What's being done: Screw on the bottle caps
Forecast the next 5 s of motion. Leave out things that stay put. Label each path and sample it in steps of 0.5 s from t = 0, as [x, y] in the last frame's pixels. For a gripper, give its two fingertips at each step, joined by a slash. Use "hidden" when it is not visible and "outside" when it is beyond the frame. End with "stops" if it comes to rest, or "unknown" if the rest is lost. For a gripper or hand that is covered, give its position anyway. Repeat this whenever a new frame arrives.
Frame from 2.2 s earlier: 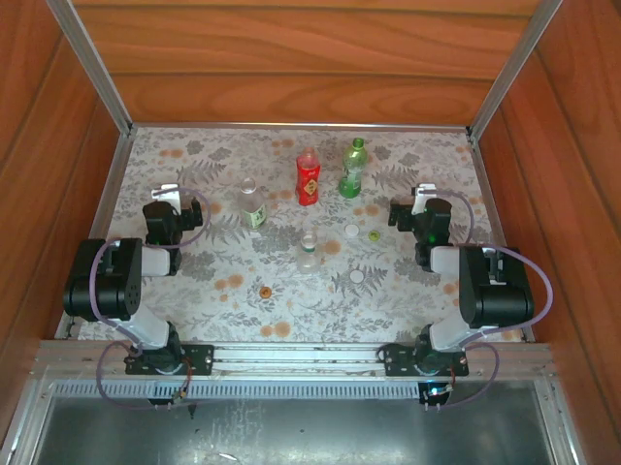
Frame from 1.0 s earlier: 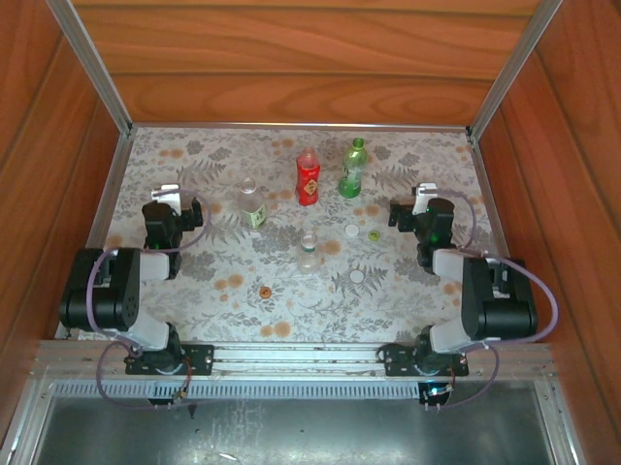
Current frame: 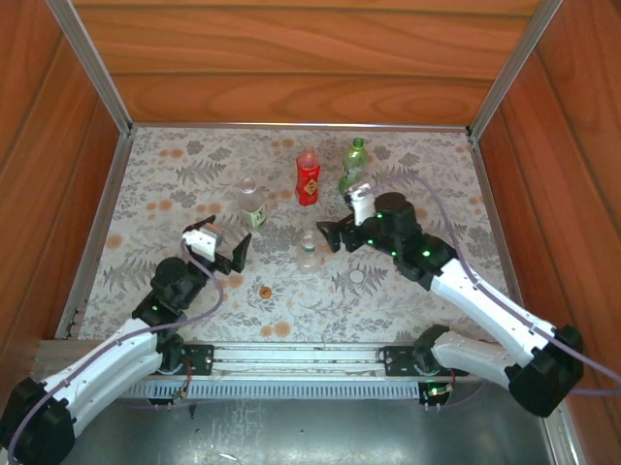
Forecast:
clear plastic bottle with green neck band: [309, 253] [309, 253] [309, 253] [309, 253] [309, 253] [311, 251] [316, 248] [321, 245] [324, 243] stops
robot's left gripper: [215, 216]/[249, 233] [246, 229]/[273, 252] [259, 232]/[284, 256] [289, 234]/[310, 263] [306, 236]/[323, 266] [316, 242]/[325, 259] [323, 238]/[332, 254] [327, 227]/[340, 251] [329, 229]/[341, 251] stops
robot's right gripper: [319, 224]/[349, 207] [299, 240]/[319, 227] [301, 235]/[313, 228] [304, 233]/[315, 227] [303, 235]/[315, 228] [302, 236]/[316, 229] [314, 240]/[329, 232] [322, 234]/[335, 229] [328, 233]/[342, 228] [328, 233]/[341, 228] [323, 234]/[346, 225]

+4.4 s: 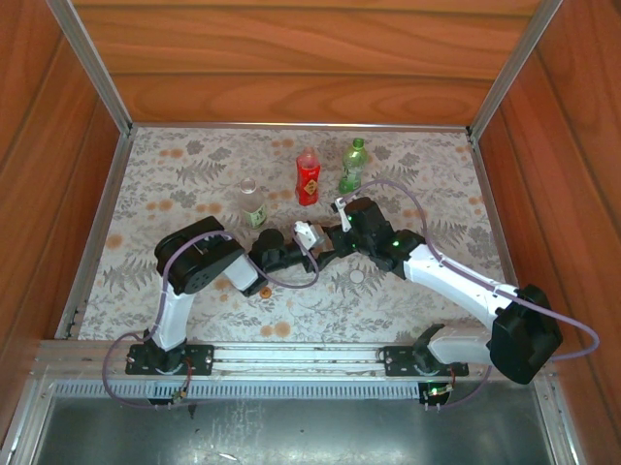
robot's right gripper: [328, 233]/[342, 228] [325, 234]/[344, 226] [338, 235]/[372, 227] [348, 265]/[379, 261] [349, 272]/[369, 270] [349, 275]/[365, 273] [349, 275]/[363, 274] [349, 277]/[367, 275] [351, 278]/[366, 276] [354, 277]/[369, 275] [350, 255]/[365, 252]

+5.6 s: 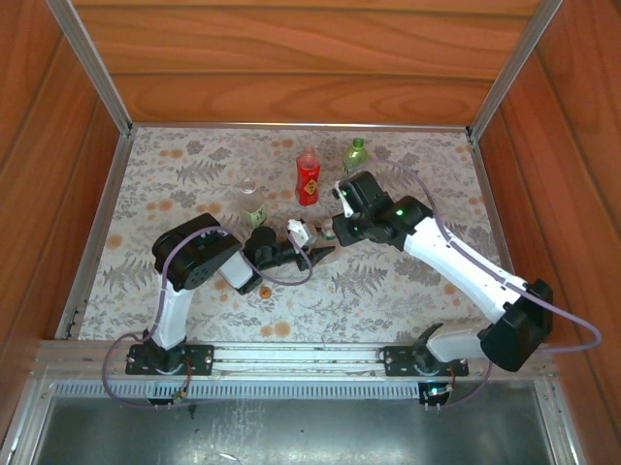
robot's right gripper: [335, 229]/[350, 224] [327, 227]/[341, 221] [323, 226]/[336, 220] [324, 226]/[337, 221] [324, 227]/[338, 222] [325, 227]/[338, 222] [324, 227]/[337, 222] [323, 228]/[337, 222] [320, 229]/[345, 219] [332, 224]/[343, 220] [332, 223]/[339, 221]

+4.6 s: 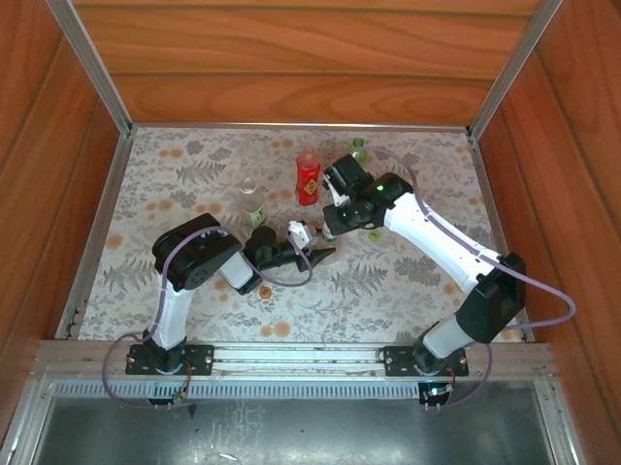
robot's right gripper: [332, 224]/[341, 221] [333, 223]/[339, 221] [333, 223]/[338, 222] [329, 223]/[336, 222] [332, 225]/[336, 225] [335, 244]/[338, 243] [333, 238]/[343, 236] [332, 231]/[337, 230] [331, 239]/[340, 237] [328, 224]/[334, 224] [334, 247]/[341, 245]

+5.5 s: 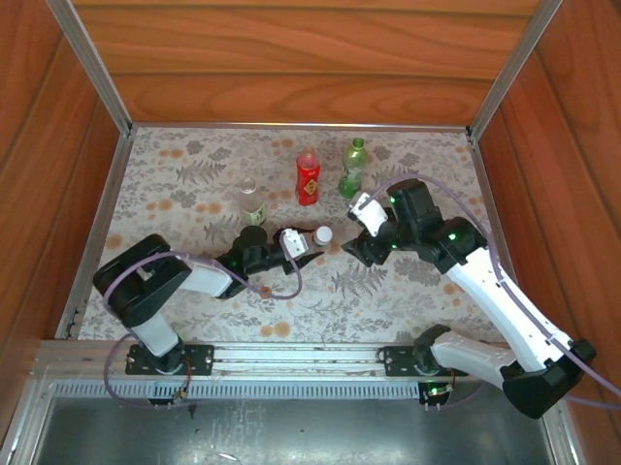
clear plastic bottle with green neck band: [310, 244] [306, 246] [303, 248] stops
white bottle cap: [324, 234] [322, 238] [320, 241] [319, 243] [318, 244] [317, 245] [317, 245] [318, 244] [317, 243] stops
robot's left gripper: [317, 233]/[323, 252] [310, 239]/[315, 258] [309, 239]/[314, 258] [308, 239]/[313, 259] [308, 239]/[313, 262] [307, 238]/[313, 262] [308, 240]/[312, 260] [307, 240]/[312, 259] stops
robot's right gripper: [343, 248]/[359, 226] [326, 258]/[328, 230] [319, 254]/[318, 235] [318, 253]/[318, 237] [317, 255]/[318, 240] [315, 255]/[317, 239] [315, 255]/[317, 240] [316, 261]/[320, 236] [315, 254]/[316, 235] [315, 253]/[316, 238] [313, 243]/[324, 236]

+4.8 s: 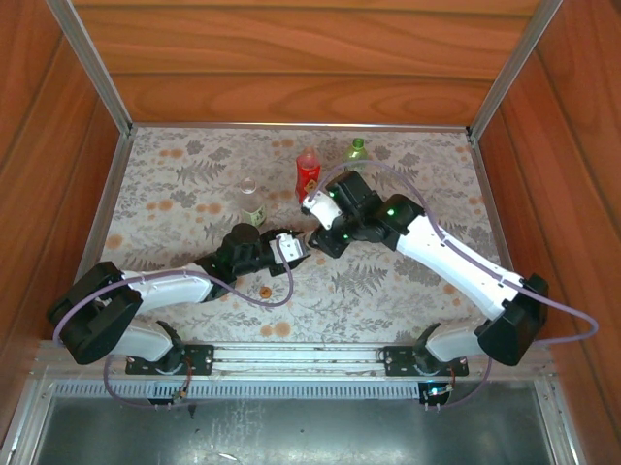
white bottle cap: [318, 237] [316, 241] [314, 243] [314, 244] [314, 243] [314, 242] [314, 243] [313, 243] [313, 243] [307, 229] [309, 227]
robot's right gripper: [312, 242]/[321, 232] [322, 250]/[336, 231] [317, 255]/[319, 231] [314, 253]/[314, 237] [309, 246]/[319, 237] [318, 250]/[332, 231] [313, 253]/[318, 229] [312, 252]/[314, 237] [311, 249]/[321, 239] [311, 249]/[326, 229] [298, 236]/[307, 225]

